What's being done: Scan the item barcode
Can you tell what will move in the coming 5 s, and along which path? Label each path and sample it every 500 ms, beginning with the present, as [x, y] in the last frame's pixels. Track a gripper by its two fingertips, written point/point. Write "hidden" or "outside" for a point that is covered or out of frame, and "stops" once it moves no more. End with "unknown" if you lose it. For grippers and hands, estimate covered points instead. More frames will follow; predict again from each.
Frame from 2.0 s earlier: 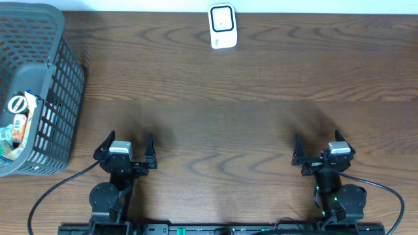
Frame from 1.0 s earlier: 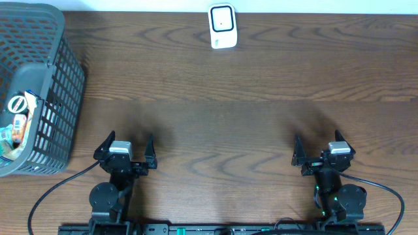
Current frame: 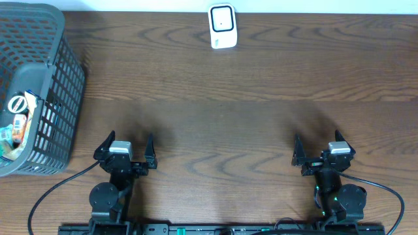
robot's left gripper: [115, 132]/[149, 134] [115, 132]/[149, 134] [115, 132]/[149, 134] [116, 132]/[150, 134] [137, 135]/[162, 137] [133, 123]/[159, 136] [112, 109]/[145, 119] [117, 92]/[153, 93] [110, 90]/[149, 89] [104, 57]/[145, 54] outside/[22, 19]

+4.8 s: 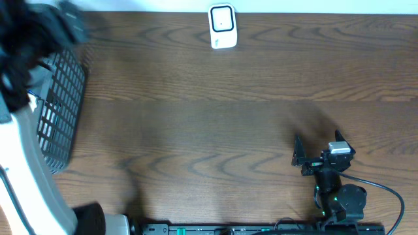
robot's left gripper: [29, 32]/[71, 13] outside outside/[19, 85] [12, 129]/[45, 111] [20, 138]/[51, 124] [29, 141]/[58, 129] [32, 140]/[57, 129] [46, 135]/[51, 132] [47, 132]/[48, 131] [21, 106]/[22, 105] outside

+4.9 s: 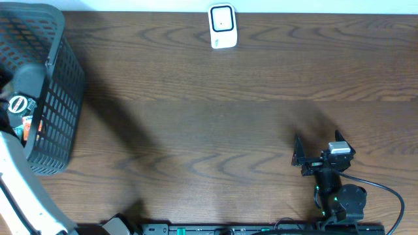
white and blue snack bag: hidden [4, 52] [69, 34] [124, 64] [169, 118] [181, 133] stops
robot's left gripper: outside outside [67, 15]/[68, 14] [151, 59]/[152, 59] [178, 86]/[179, 86] [186, 105]/[200, 106] [160, 90]/[193, 95] [150, 109]/[182, 119] [160, 118]/[188, 129] [160, 126]/[188, 136] [168, 136]/[181, 139]

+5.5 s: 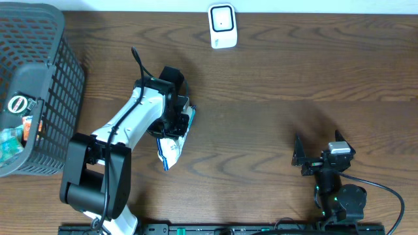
white and blue snack bag: [175, 133] [182, 93] [189, 97] [195, 101] [201, 104] [202, 105] [195, 98] [193, 96] [192, 96] [192, 96] [196, 97]
robot's left gripper: [174, 137]/[175, 137] [182, 95]/[183, 95] [193, 89]/[194, 89] [209, 95]/[210, 95] [212, 86]/[213, 86] [211, 98]/[212, 99] [194, 98]/[195, 98] [172, 82]/[173, 82] [157, 83]/[185, 84] [166, 87]/[195, 92] [171, 110]/[194, 112]

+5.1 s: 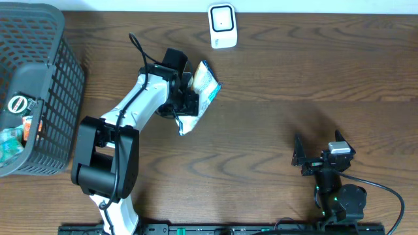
white and blue snack bag: [197, 97] [199, 101] [200, 102] [195, 101] [183, 97] [179, 95] [181, 95] [182, 94] [173, 85] [159, 75] [134, 82]
robot's left gripper: [178, 113]/[196, 113] [192, 120]/[207, 112] [191, 122]/[213, 109] [177, 118]/[201, 109] [144, 107]/[168, 103] [154, 109]/[181, 106] [194, 119]/[216, 111] [202, 105]/[222, 98] [174, 81]/[198, 80] [149, 77]/[173, 75] [133, 93]/[156, 89]

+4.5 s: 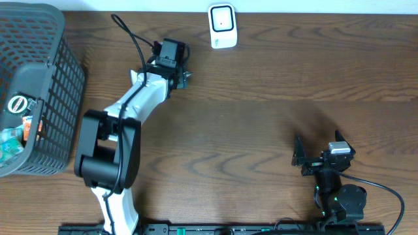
white and blue snack bag: [159, 75] [134, 82] [133, 80] [134, 76] [134, 73] [150, 76] [172, 78] [201, 87] [231, 99] [243, 103] [244, 103]
robot's left gripper: [149, 77]/[173, 75] [133, 93]/[156, 89] [154, 99]/[172, 95] [141, 49]/[162, 49] [112, 59]/[140, 68] [135, 83]/[142, 85] [180, 76]/[181, 75] [234, 86]/[234, 85] [230, 93]/[245, 84] [198, 93]/[213, 86] [178, 93]/[194, 90]

